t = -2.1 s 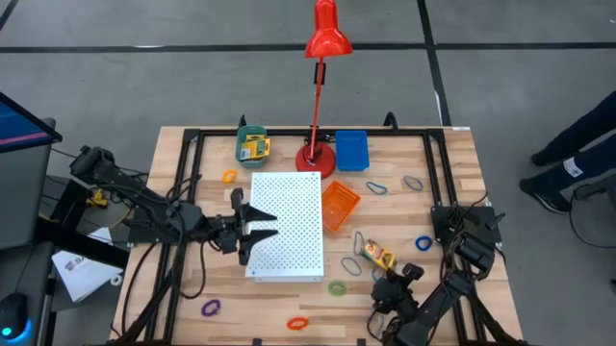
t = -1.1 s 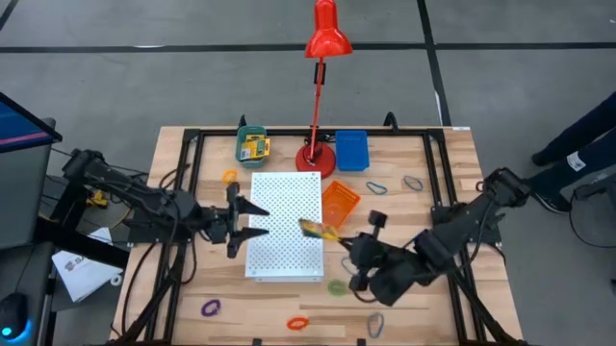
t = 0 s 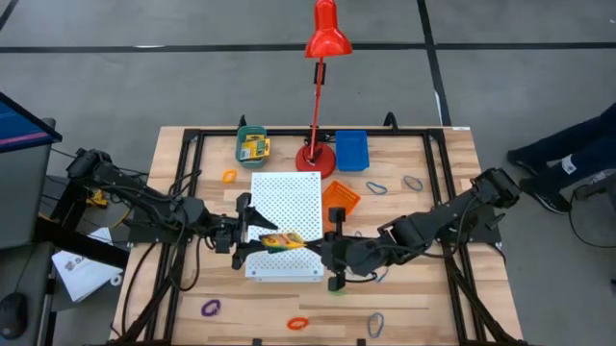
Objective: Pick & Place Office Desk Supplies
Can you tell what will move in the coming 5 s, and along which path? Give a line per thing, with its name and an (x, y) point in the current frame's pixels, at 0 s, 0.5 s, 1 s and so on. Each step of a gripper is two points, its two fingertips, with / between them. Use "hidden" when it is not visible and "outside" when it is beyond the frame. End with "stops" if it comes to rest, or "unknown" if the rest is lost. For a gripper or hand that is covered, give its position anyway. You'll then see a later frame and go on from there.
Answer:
yellow battery pack: (282, 241) (280, 240) (274, 193) (264, 155) (256, 134) (253, 137) (254, 143) stops
robot's left gripper: (278, 229)/(276, 246) (277, 237)/(277, 239) (274, 193)/(275, 195) (259, 136)/(260, 137) (246, 135)/(247, 136) (241, 134)/(242, 135) (244, 131)/(245, 132) (241, 133)/(248, 138) (236, 125)/(247, 134) (231, 163)/(236, 173) (225, 173)/(231, 181)
robot's right gripper: (304, 242)/(304, 242) (300, 242)/(300, 242) (317, 246)/(318, 233) (336, 244)/(339, 231) (343, 247)/(346, 234) (342, 247)/(346, 234) (346, 249)/(350, 236) stops

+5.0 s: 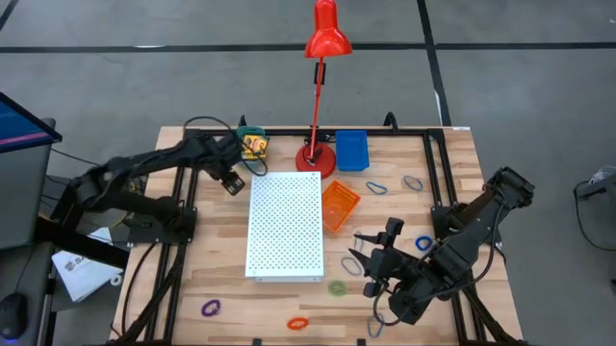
yellow hair tie: hidden hidden hidden hidden hidden hidden (272, 186) (300, 209) (336, 235) (347, 234) (346, 230)
robot's left gripper: (225, 173)/(231, 181) (225, 174)/(231, 179) (228, 175)/(234, 179) (228, 178)/(234, 182) (229, 181)/(229, 181) (229, 175)/(229, 175) (253, 187)/(253, 187) (301, 210)/(301, 210) (329, 242)/(329, 242) (341, 239)/(341, 239) (341, 243)/(341, 243)
robot's right gripper: (349, 248)/(354, 235) (352, 251)/(357, 238) (355, 254)/(358, 242) (356, 257)/(359, 244) (356, 258)/(358, 245) (364, 243)/(368, 230) (368, 220)/(375, 209) (368, 221)/(375, 209) (366, 226)/(374, 215) (353, 233)/(360, 222) (340, 229)/(344, 221)

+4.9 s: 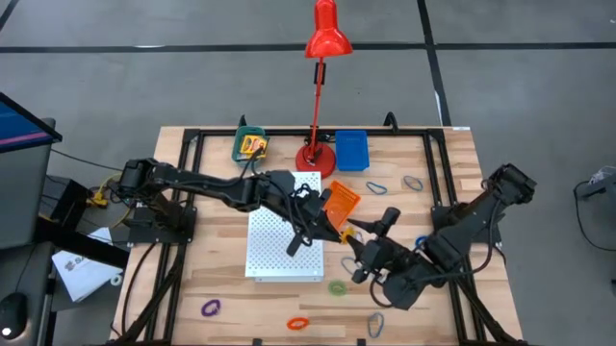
yellow hair tie: (346, 234) (343, 217) (339, 200) (336, 185) hidden hidden (346, 148) stops
robot's left gripper: (341, 241)/(341, 241) (338, 243)/(336, 246) (305, 244)/(300, 254) (272, 238)/(266, 248) (268, 233)/(263, 243) (268, 233)/(263, 243) (268, 233)/(263, 243) (261, 234)/(257, 244) (234, 245)/(233, 253) (210, 279)/(212, 286) (207, 308)/(211, 315)
robot's right gripper: (341, 231)/(347, 219) (347, 227)/(347, 226) (372, 189)/(372, 189) (353, 152)/(354, 152) (356, 140)/(356, 140) (353, 143)/(353, 142) (348, 141)/(355, 137) (342, 145)/(347, 140) (349, 160)/(353, 153) stops

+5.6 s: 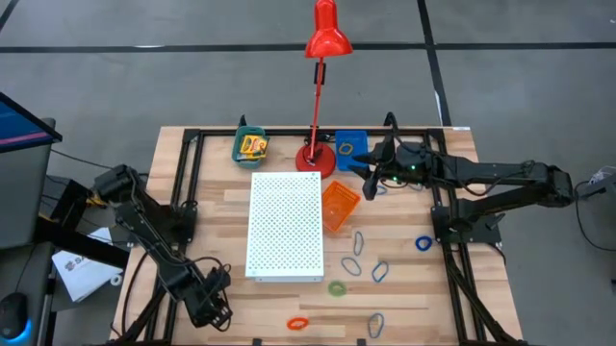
purple hair tie: hidden hidden hidden hidden hidden (317, 221) (318, 220) (319, 218) (321, 216) (319, 211) (314, 205)
robot's left gripper: (214, 306)/(218, 313) (211, 312)/(216, 318) (212, 312)/(212, 313) (227, 325)/(227, 325) (271, 259)/(271, 259) (306, 228)/(306, 228) (316, 216)/(316, 216) (316, 217)/(316, 217) (316, 215)/(316, 215) (315, 217)/(315, 218) (299, 241)/(292, 253)
robot's right gripper: (348, 166)/(352, 158) (348, 166)/(352, 158) (347, 172)/(350, 164) (345, 190)/(347, 181) (339, 215)/(339, 202) (323, 217)/(322, 198) (325, 225)/(322, 206) (325, 226)/(322, 208) (324, 221)/(322, 210) (324, 205)/(324, 205) (326, 170)/(326, 170)

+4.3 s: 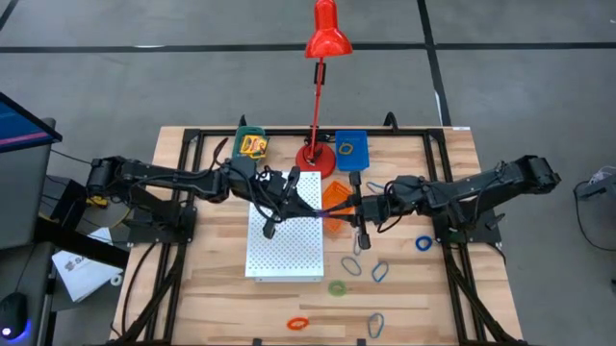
purple hair tie: (321, 213) (318, 207) (312, 204) (321, 207) hidden hidden hidden (355, 144) stops
robot's left gripper: (317, 214)/(317, 214) (309, 232)/(304, 241) (297, 228)/(293, 243) (301, 200)/(302, 220) (288, 217)/(285, 238) (277, 204)/(276, 223) stops
robot's right gripper: (323, 215)/(323, 214) (325, 188)/(325, 188) (323, 181)/(323, 181) (331, 203)/(331, 202) (351, 149)/(351, 149) (351, 132)/(351, 132) (357, 145)/(357, 145) (361, 142)/(368, 136) (371, 184)/(377, 178) (361, 244)/(366, 239) (347, 287)/(351, 281)

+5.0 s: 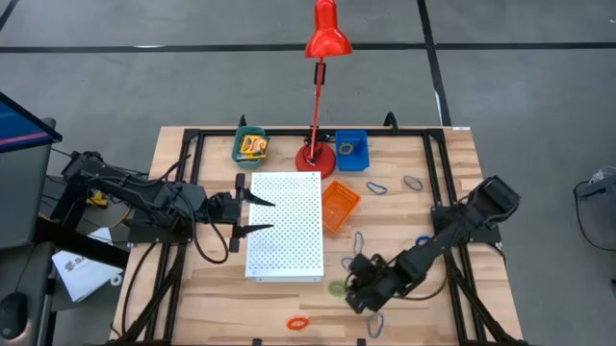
green hair tie: (337, 288) (337, 288) hidden hidden (355, 211) (353, 154) (348, 150) (347, 154) stops
robot's right gripper: (347, 287)/(351, 281) (339, 290)/(343, 284) (346, 283)/(346, 282) (359, 271)/(359, 271) (363, 205)/(363, 205) (358, 150)/(358, 150) (355, 152)/(355, 152) (349, 148)/(351, 147) (358, 154)/(364, 150) (380, 219)/(385, 215) (403, 243)/(411, 238)

